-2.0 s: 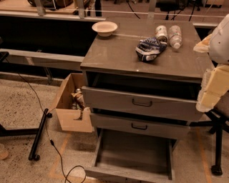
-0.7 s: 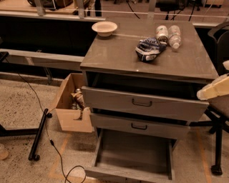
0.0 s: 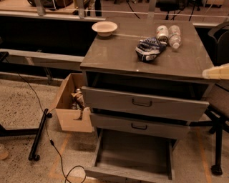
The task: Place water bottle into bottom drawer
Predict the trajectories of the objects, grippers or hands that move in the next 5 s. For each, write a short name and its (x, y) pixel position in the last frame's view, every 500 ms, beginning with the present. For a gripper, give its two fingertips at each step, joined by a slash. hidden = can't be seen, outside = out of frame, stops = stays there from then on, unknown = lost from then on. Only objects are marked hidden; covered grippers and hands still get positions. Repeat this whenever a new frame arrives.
white drink can: (162, 34) (162, 34) (162, 34) (162, 34) (161, 34) (163, 34) (162, 34) (162, 33) (159, 33) (156, 32) (154, 32)
robot gripper with yellow fingers: (204, 74)/(206, 75) (202, 65)/(204, 67) (191, 60)/(193, 62) (182, 51)/(186, 53) (174, 46)/(179, 49) (167, 45)/(174, 47) (162, 43)/(172, 45) (160, 44)/(174, 44) (161, 44)/(175, 44) (165, 43)/(173, 41) (171, 43)/(176, 41)

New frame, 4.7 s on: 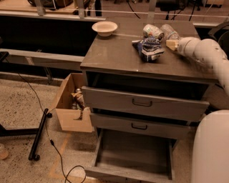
clear plastic water bottle: (172, 36) (178, 35) (192, 34) (211, 32) (220, 31) (220, 35) (224, 49) (226, 72) (222, 104) (214, 115) (206, 127)
robot gripper with yellow fingers: (167, 43)/(172, 41) (173, 43)/(178, 41) (187, 43)/(192, 41) (204, 41)/(209, 40) (213, 40)/(217, 40) (214, 44)/(218, 43) outside outside (224, 111)/(227, 109) (216, 124)/(218, 120) (208, 137)/(210, 131)

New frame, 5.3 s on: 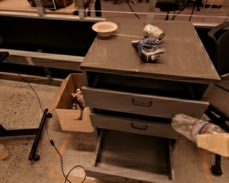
clear plastic water bottle: (198, 130) (148, 143) (113, 163) (110, 164) (114, 158) (123, 151) (131, 150) (134, 152) (133, 153) (133, 155) (137, 161)
robot gripper with yellow fingers: (197, 140)/(200, 134) (146, 153)/(151, 146) (112, 172)/(118, 165) (109, 174)/(115, 166) (113, 166)/(119, 159) (121, 157)/(126, 152) (130, 155)/(135, 151) (132, 157)/(136, 153) (131, 157)/(136, 153) stops

